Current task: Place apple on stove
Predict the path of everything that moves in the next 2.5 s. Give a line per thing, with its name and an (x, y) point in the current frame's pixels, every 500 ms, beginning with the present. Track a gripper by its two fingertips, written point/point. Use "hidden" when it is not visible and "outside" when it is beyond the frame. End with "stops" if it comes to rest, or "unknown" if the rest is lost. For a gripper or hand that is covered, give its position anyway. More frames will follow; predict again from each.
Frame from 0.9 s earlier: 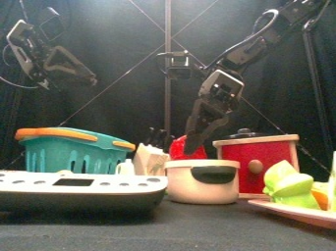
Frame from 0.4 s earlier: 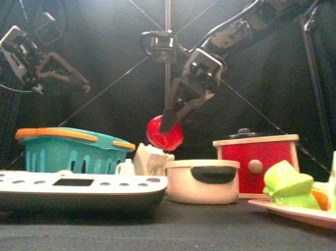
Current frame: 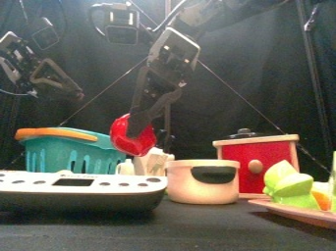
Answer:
red apple: (133, 135) (107, 147) (104, 151) (100, 154) stops
right gripper: (131, 137)/(134, 137) (104, 151)/(110, 148) (100, 157)/(108, 153) (96, 161)/(104, 155) stops

